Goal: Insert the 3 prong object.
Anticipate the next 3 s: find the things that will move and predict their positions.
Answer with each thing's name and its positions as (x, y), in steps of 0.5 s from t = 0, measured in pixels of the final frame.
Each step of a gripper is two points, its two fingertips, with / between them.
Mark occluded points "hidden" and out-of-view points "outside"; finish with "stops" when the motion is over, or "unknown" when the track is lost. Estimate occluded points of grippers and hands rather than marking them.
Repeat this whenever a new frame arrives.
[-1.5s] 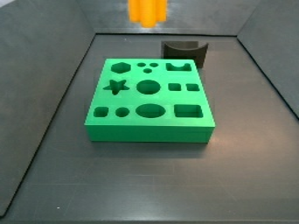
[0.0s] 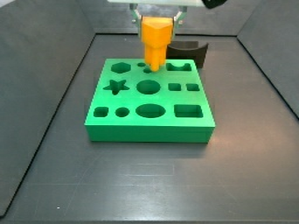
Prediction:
orange three-prong peg: (156, 41) (153, 43) (150, 43) (150, 43) (150, 45) (149, 52) (149, 57)
gripper: (165, 36)/(148, 35) (159, 38)/(144, 37) (159, 38)/(143, 37) (159, 38)/(143, 38) (157, 39)/(141, 39) (156, 54)/(141, 53) (156, 60)/(141, 59)

